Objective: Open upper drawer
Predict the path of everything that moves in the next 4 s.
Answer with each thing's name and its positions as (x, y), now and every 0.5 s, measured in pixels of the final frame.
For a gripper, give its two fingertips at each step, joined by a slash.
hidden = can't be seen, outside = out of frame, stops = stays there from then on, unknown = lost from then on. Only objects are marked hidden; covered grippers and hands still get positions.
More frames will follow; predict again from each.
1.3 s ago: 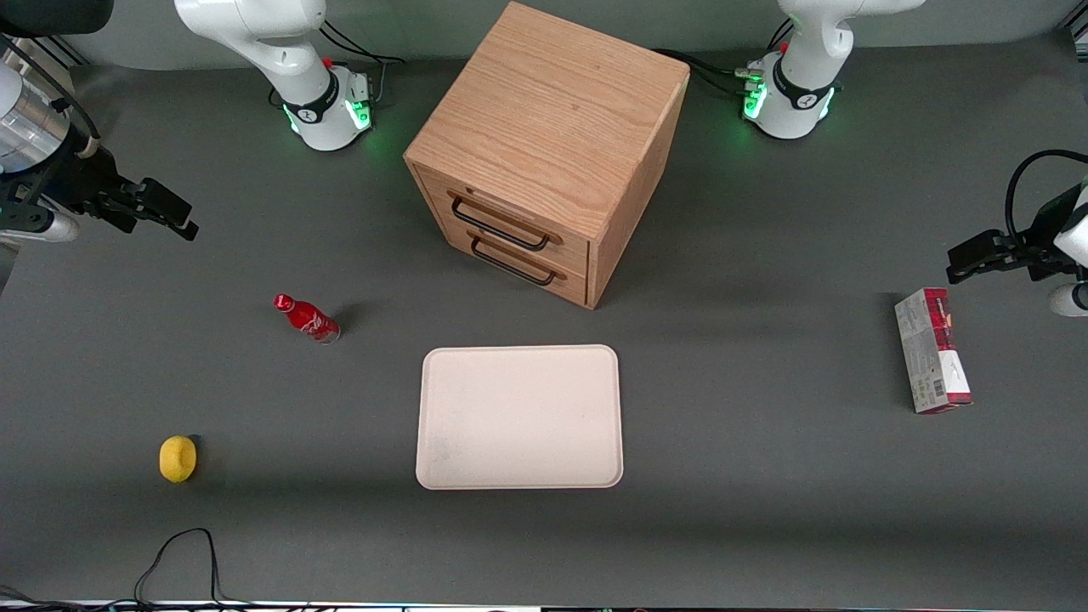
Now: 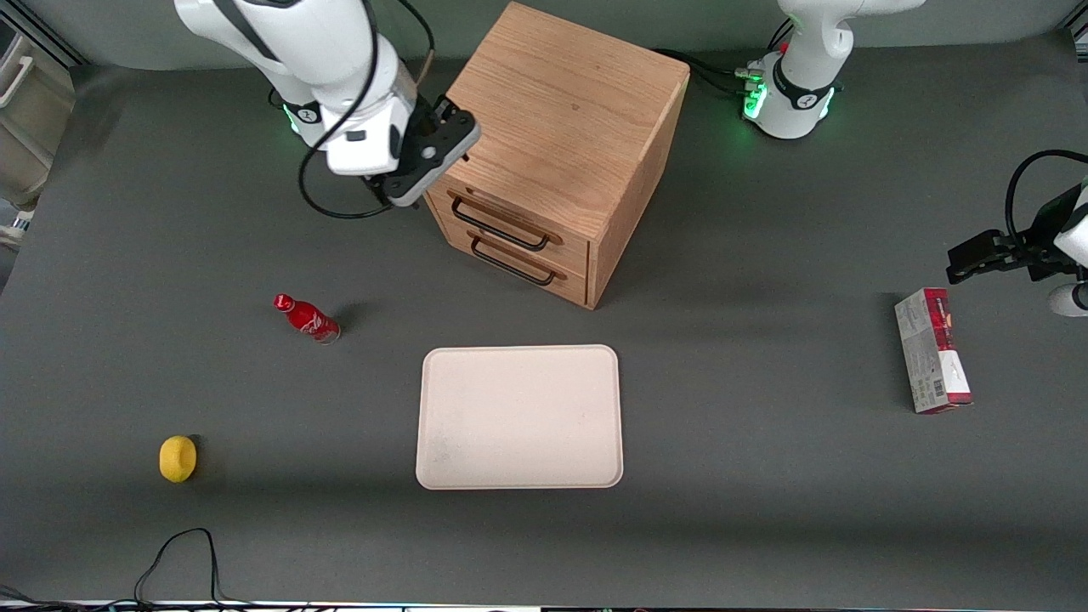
wooden upper drawer: (532, 165) (532, 165) (532, 165) (532, 165) (528, 172) (512, 200) (489, 243) (483, 254) (477, 265)
left gripper: (474, 136)/(457, 117) (499, 201)/(482, 189) (505, 220)/(489, 212) (504, 228)/(494, 219) (498, 240)/(492, 230) (478, 268)/(474, 259) (426, 307)/(423, 297) (333, 310)/(330, 297) (240, 314)/(237, 296)

